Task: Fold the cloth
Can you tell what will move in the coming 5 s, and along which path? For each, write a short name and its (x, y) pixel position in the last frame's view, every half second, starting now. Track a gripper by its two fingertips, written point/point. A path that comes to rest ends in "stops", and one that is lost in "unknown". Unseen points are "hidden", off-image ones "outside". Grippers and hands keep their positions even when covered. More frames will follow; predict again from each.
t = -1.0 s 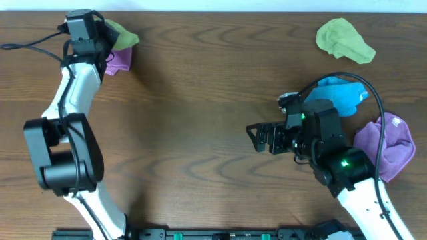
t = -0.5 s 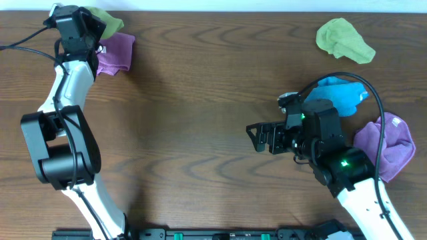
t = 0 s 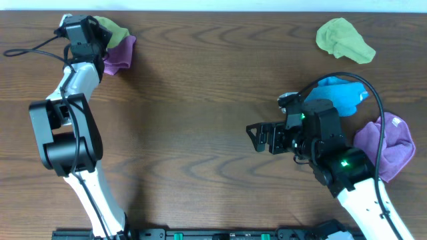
folded green cloth: (107, 34) (107, 41) (102, 41) (104, 41) (104, 41) stops
robot's left gripper: (99, 32)/(99, 32) (101, 51)/(107, 40) (94, 55)/(106, 33) (102, 55)/(113, 34) (112, 63)/(127, 43) (105, 54)/(121, 32) (101, 23)/(102, 23) (106, 46)/(107, 45) (105, 50)/(106, 49) (88, 40)/(107, 21) (88, 44)/(112, 26)

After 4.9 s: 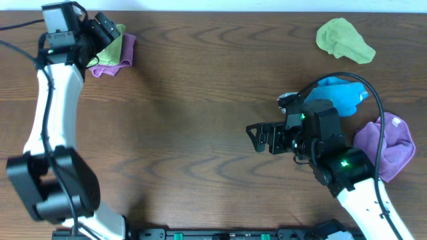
robot's left gripper: (90, 44)/(113, 26) (78, 80)/(109, 63) (56, 129)/(96, 114) (82, 166)/(117, 154) (96, 177)/(130, 170) (100, 181)/(134, 178) stops
robot's right gripper: (248, 128)/(277, 125) (248, 128)/(277, 125) (248, 128)/(277, 125) (248, 128)/(277, 125) (248, 128)/(277, 125) (248, 128)/(277, 125) (248, 128)/(277, 125) (257, 136)/(288, 133) (300, 155)/(337, 157) (302, 163)/(337, 166) (298, 165)/(332, 165)

